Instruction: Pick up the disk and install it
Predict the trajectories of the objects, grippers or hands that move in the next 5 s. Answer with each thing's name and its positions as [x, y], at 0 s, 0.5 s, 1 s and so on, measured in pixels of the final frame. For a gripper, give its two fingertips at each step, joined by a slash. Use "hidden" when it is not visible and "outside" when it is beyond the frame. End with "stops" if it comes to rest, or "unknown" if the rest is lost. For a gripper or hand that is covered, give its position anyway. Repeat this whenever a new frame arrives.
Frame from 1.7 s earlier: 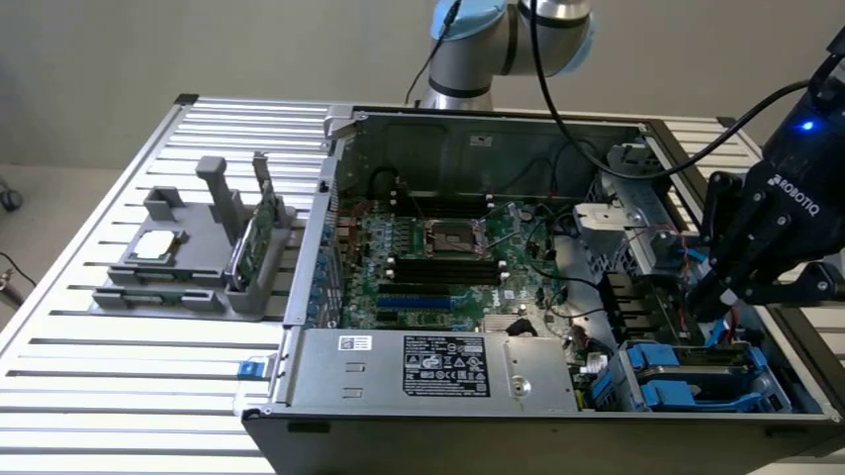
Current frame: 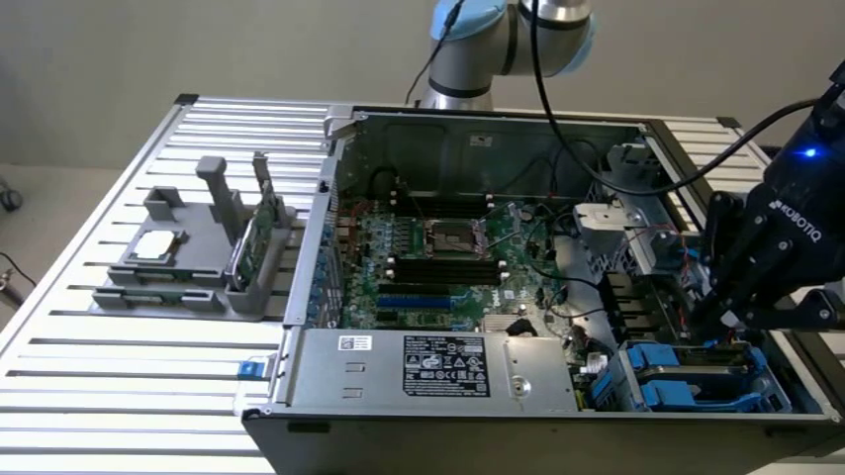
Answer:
gripper: [710, 340]/[706, 333] [712, 344]/[707, 337] [709, 347]/[705, 340] [709, 348]/[705, 341] [710, 352]/[705, 345] [708, 353]/[704, 346] stops

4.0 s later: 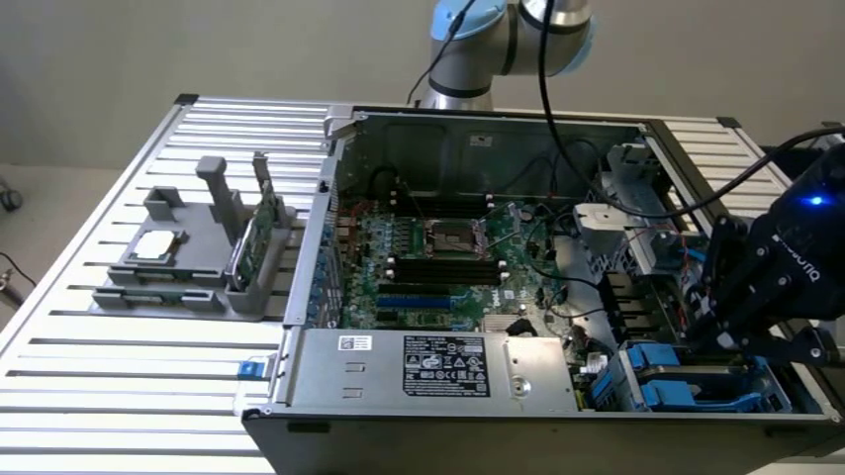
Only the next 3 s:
gripper: [707, 355]/[703, 347] [707, 359]/[704, 352] [707, 359]/[703, 352] [715, 358]/[707, 341] [724, 346]/[715, 329] [714, 343]/[705, 326] [708, 342]/[701, 327]

